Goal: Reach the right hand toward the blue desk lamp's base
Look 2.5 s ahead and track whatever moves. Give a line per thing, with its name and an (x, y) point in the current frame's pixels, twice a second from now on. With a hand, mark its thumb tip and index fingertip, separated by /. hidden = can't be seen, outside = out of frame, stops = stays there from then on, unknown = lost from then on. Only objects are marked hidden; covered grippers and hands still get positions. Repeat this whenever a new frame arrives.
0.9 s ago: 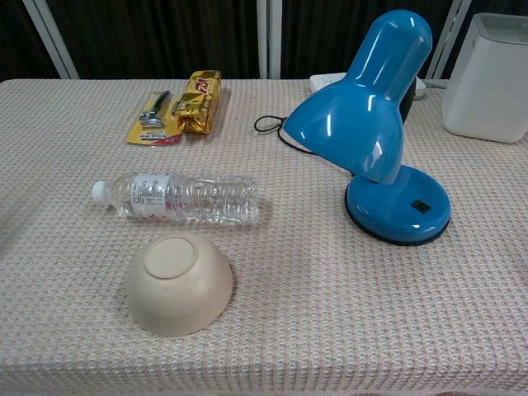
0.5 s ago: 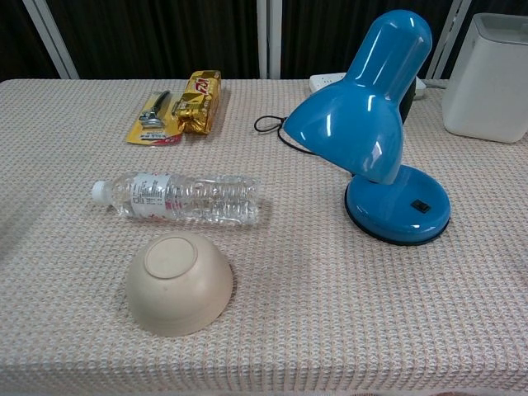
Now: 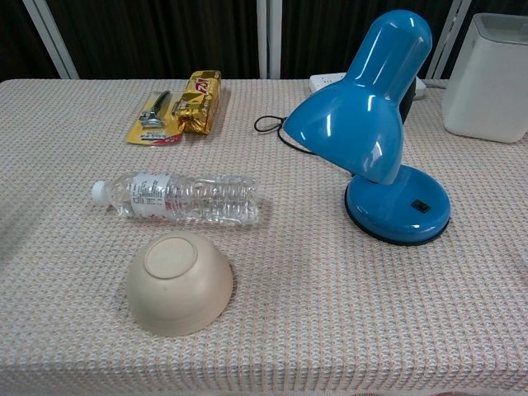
right robot hand: outside (526, 213)/(508, 180) (495, 224)/(441, 193) (476, 237)/(412, 205) (478, 241)/(414, 205) (526, 124)/(516, 82)

